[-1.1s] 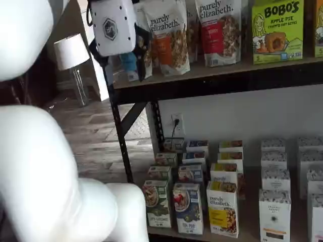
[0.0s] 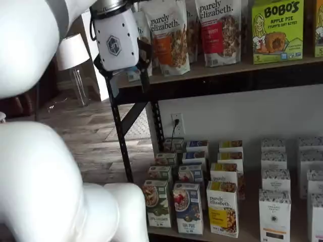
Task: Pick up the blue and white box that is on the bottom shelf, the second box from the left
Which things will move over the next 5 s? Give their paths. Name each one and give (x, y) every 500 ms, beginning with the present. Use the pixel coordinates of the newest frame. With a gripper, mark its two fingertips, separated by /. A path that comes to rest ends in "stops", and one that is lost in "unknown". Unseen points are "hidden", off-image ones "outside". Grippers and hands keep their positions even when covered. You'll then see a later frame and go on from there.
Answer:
gripper: (116, 92)/(144, 88) (123, 108)/(149, 105) (131, 123)/(156, 121) (138, 139)/(162, 138) (143, 152)/(166, 151) (145, 159)/(167, 159) (147, 164)/(169, 163) (154, 167)/(175, 166) (161, 170)/(181, 170) (164, 176)/(184, 175) (165, 179)/(185, 179)

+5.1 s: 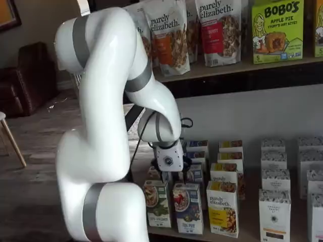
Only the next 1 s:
gripper: (165, 179)/(185, 179) (169, 181)/(188, 181) (172, 183)/(190, 183)

